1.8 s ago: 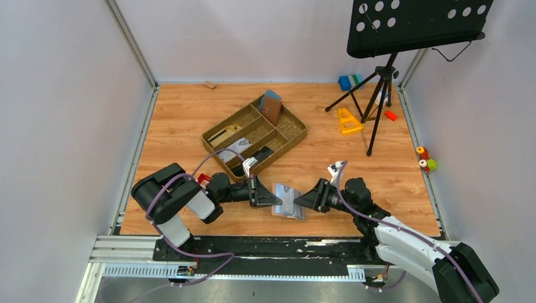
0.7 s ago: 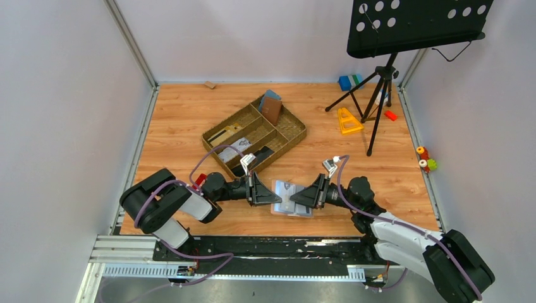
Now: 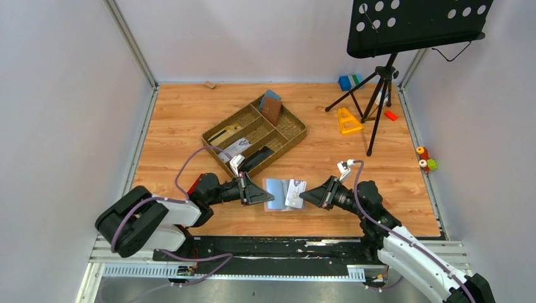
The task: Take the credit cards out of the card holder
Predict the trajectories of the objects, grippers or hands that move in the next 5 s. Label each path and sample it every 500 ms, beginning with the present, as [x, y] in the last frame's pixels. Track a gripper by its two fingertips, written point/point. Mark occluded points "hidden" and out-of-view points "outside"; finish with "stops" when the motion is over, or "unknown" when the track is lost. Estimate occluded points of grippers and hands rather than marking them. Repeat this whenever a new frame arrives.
card holder with blue sleeves: [281, 195] [263, 202] [245, 206] [245, 205] [245, 203] [246, 205] [252, 209] [260, 211] [264, 207] [268, 203] [270, 201]
silver printed credit card: [296, 193] [290, 170] [252, 155] [242, 138] [236, 140] [233, 150] stops
credit card with dark stripe: hidden [269, 202] [252, 203] [252, 201] [252, 199] [253, 201] [260, 207] [268, 210] [272, 206] [276, 202] [278, 199]
robot's left gripper: [274, 197]/[274, 197] [252, 205]/[252, 205] [230, 211]/[230, 211] [232, 212]/[232, 212] [231, 211]/[231, 211] [231, 211]/[231, 211] [237, 216]/[237, 216] [250, 215]/[250, 215] [258, 206]/[258, 206] stops
robot's right gripper: [300, 195]/[300, 195] [293, 170]/[294, 171] [257, 154]/[257, 155] [243, 134]/[244, 134] [240, 139]/[241, 139] [232, 138]/[240, 143] [252, 144]/[262, 146] [274, 194]/[289, 191] [280, 202]/[291, 196] [284, 202]/[287, 200] [284, 201]/[286, 200]

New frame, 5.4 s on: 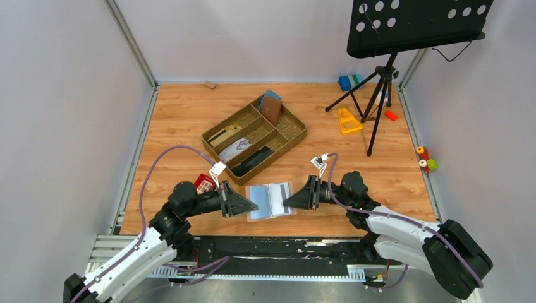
robot's left gripper: [257, 206]/[257, 206] [253, 203]/[255, 203] [242, 201]/[249, 202] [263, 199]/[265, 200] [271, 202]/[272, 202] stops

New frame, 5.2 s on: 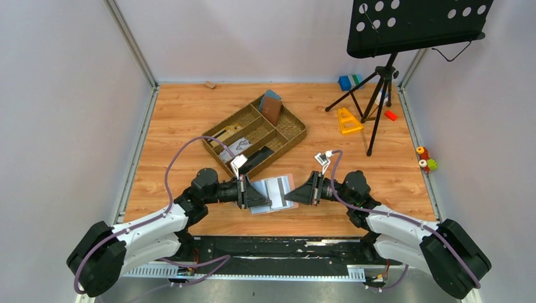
card holder with blue sleeves: [272, 194] [273, 194] [274, 194] [276, 194] [276, 194] [276, 194] [282, 189] [300, 180] [311, 179] stops
credit card with dark stripe: [277, 193] [277, 193] [278, 192] [278, 192] [278, 192] [278, 192] [275, 190] [258, 169] [240, 148] [236, 149] [235, 149]
robot's left gripper: [271, 202]/[271, 202] [271, 203]/[271, 203] [275, 202]/[275, 202] [276, 201]/[276, 201] [274, 202]/[274, 202] [274, 202]/[275, 202] [275, 200]/[275, 200] [263, 181]/[263, 181] [227, 146]/[227, 146] [232, 135]/[232, 135] [228, 140]/[228, 140]
robot's right gripper: [285, 195]/[285, 195] [284, 195]/[284, 195] [284, 193]/[285, 193] [284, 193]/[284, 194] [286, 193]/[286, 194] [286, 193]/[286, 193] [291, 190]/[291, 191] [308, 184]/[309, 185] [320, 182]/[322, 183] stops

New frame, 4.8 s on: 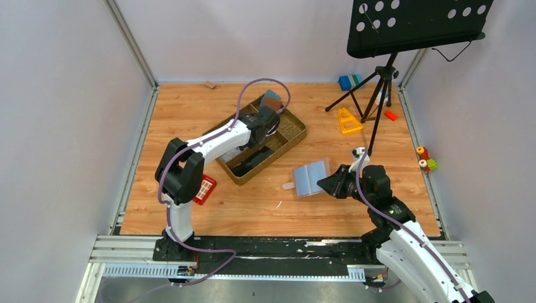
card holder with blue sleeves: [312, 178] [312, 178] [310, 179] [297, 177] [290, 175] [290, 175] [290, 176] [290, 176] [288, 181] stops
robot's left gripper: [230, 139]/[230, 139] [226, 139]/[230, 146] [229, 144]/[233, 149] [226, 155]/[247, 165] [256, 187]/[265, 193] [267, 186]/[272, 189] [268, 186]/[273, 189] [277, 185]/[277, 185] [280, 189]/[280, 189] stops
robot's right gripper: [319, 182]/[320, 182] [319, 182]/[320, 182] [317, 183]/[318, 183] [304, 179]/[305, 179] [303, 178]/[303, 178] [302, 177]/[302, 177] [303, 178]/[303, 178] [302, 179]/[302, 179] [296, 186]/[300, 184] stops

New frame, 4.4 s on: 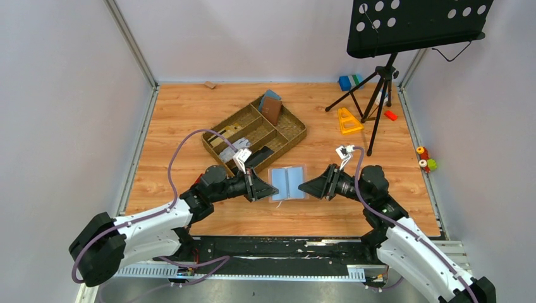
robot's left gripper: [278, 190]/[278, 190] [278, 191]/[278, 191] [278, 194]/[279, 194] [277, 194]/[289, 199] [283, 192]/[288, 194] [282, 192]/[282, 192] [284, 194]/[284, 194] [284, 195]/[290, 199] [287, 193]/[297, 199] [287, 192]/[290, 194] [286, 195]/[288, 196]

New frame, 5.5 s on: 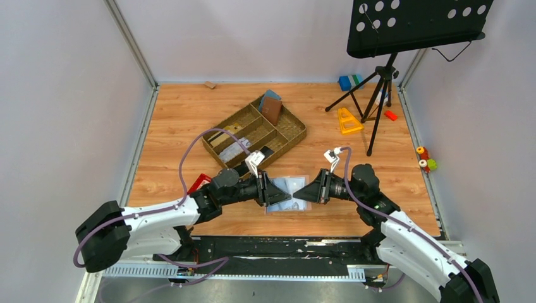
robot's left gripper: [287, 193]/[290, 195] [262, 188]/[275, 190] [271, 190]/[281, 194] [275, 189]/[282, 192] [274, 189]/[274, 189] [271, 191]/[271, 191] [271, 191]/[271, 191] [269, 192]/[269, 192] [270, 193]/[270, 193] [274, 193]/[274, 193] [275, 193]/[275, 193]

